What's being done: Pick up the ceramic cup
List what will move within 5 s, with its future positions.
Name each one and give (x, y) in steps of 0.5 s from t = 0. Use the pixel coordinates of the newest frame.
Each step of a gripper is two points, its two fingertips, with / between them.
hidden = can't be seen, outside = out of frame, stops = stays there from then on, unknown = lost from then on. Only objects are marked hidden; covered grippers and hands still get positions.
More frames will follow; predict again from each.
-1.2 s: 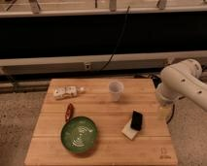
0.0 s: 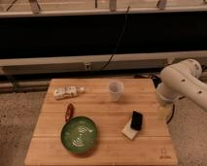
robot's right gripper: (159, 120)/(152, 97) (158, 119)/(152, 96) (151, 110)/(143, 88) (144, 105)/(135, 85) (139, 103)/(129, 84) (136, 102)/(124, 84) (132, 101)/(119, 84) (131, 102)/(117, 86) (130, 103)/(115, 88) (129, 104)/(114, 89) (128, 104)/(114, 90)

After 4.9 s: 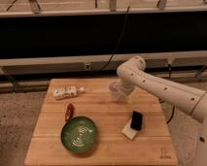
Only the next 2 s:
robot's right gripper: (128, 104)/(114, 90) (128, 105)/(113, 91) (126, 105)/(113, 92) (122, 101)/(117, 96) (120, 97)/(119, 97)

